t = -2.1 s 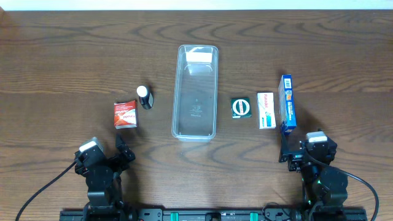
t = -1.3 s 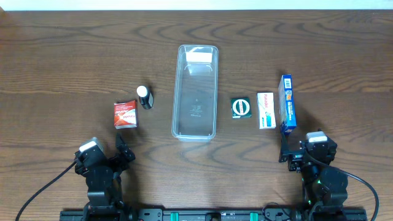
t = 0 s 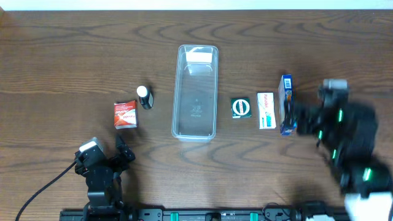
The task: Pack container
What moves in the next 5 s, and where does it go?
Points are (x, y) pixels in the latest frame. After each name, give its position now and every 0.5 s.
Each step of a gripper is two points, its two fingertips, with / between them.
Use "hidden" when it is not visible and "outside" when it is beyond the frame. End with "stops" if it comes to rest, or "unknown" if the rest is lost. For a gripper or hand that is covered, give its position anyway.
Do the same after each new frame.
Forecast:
blue Kool Fever box: (287, 104) (287, 104) (287, 104) (286, 99) (283, 85) (204, 57) (194, 76) (190, 82) (191, 81) stops
robot's right gripper: (287, 100)/(320, 101) (278, 80)/(300, 82) (282, 94)/(298, 97) (283, 99)/(293, 101) (285, 76)/(286, 76) (206, 57)/(206, 57) (192, 75)/(192, 75) (192, 71)/(195, 71) (193, 68)/(196, 69) (189, 69)/(192, 69) (198, 67)/(199, 67)

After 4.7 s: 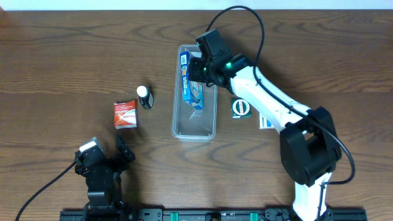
blue Kool Fever box: (192, 80) (192, 80) (195, 84) (197, 87) stops
white Panadol box: (266, 110) (266, 110) (266, 110) (266, 110) (266, 110) (266, 110) (267, 110) (255, 105) (222, 90) (189, 76) (187, 84)
robot's right gripper: (193, 71)/(193, 71) (195, 66)/(195, 66) (188, 79)/(188, 79) (191, 68)/(195, 68) (231, 68)/(237, 69) (266, 94)/(290, 100) (258, 108)/(278, 111) (263, 110)/(275, 111) (215, 58)/(228, 58) (183, 80)/(195, 81) (181, 74)/(198, 76)

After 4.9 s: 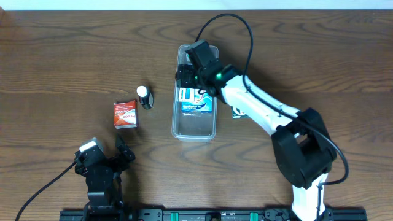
small green box with white circle: (241, 107) (241, 107) (241, 107) (241, 107) hidden hidden hidden (204, 85) stops
robot's left gripper: (87, 149)/(117, 136) (87, 149)/(117, 136) (87, 149)/(117, 136) (87, 149)/(117, 136) (87, 149)/(117, 136) (87, 149)/(117, 136) (87, 149)/(117, 136) (87, 149)/(117, 136) (87, 149)/(117, 136) (86, 146)/(116, 133) (82, 136)/(114, 124)
robot's right gripper: (177, 75)/(195, 77) (237, 62)/(260, 65) (233, 106)/(255, 106) (233, 110)/(250, 109) (232, 93)/(248, 93) (193, 67)/(210, 65) (196, 78)/(213, 79) (195, 77)/(214, 79) (217, 55)/(244, 58) (283, 50)/(317, 61) (284, 54)/(319, 65)

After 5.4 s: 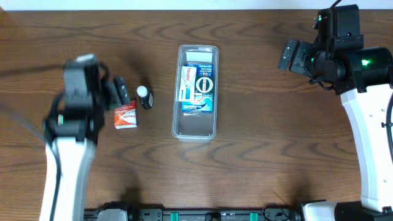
red Panadol box: (125, 114) (125, 114) (125, 114) (124, 115) (120, 117) (119, 116) (148, 97) (191, 109) (198, 118) (199, 123) (199, 124)
robot's left gripper: (82, 92)/(117, 86) (92, 98)/(124, 95) (101, 114)/(129, 111) (108, 115)/(135, 112) (106, 118)/(130, 117) (105, 119)/(125, 117) (134, 89)/(157, 93) (187, 103)/(208, 107) (186, 114)/(209, 117) (185, 98)/(212, 103) (189, 107)/(204, 111)

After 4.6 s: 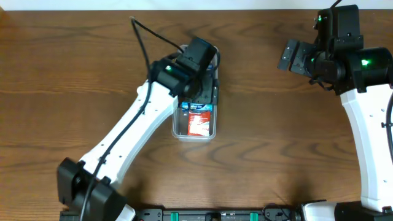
dark bottle with white cap: (145, 98) (145, 98) (145, 98) (145, 98) (145, 98) (145, 98) (145, 98) (144, 100) hidden (185, 111) (182, 114)
robot's left gripper: (186, 90)/(211, 95) (189, 111)/(204, 115) (188, 102)/(205, 106) (120, 79)/(153, 79) (129, 86)/(152, 89) (136, 88)/(150, 90) (137, 90)/(148, 92) (136, 91)/(143, 92) (170, 85)/(178, 87) (181, 104)/(188, 105) (179, 101)/(186, 102)

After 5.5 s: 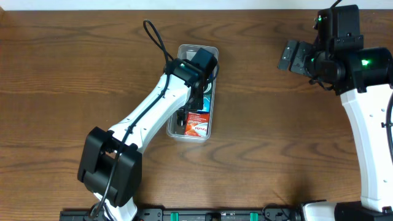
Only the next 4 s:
robot's left gripper: (178, 104)/(186, 105) (171, 101)/(193, 104) (100, 75)/(139, 73) (87, 86)/(128, 84) (83, 95)/(124, 91) (75, 133)/(111, 122) (89, 133)/(121, 124) stops

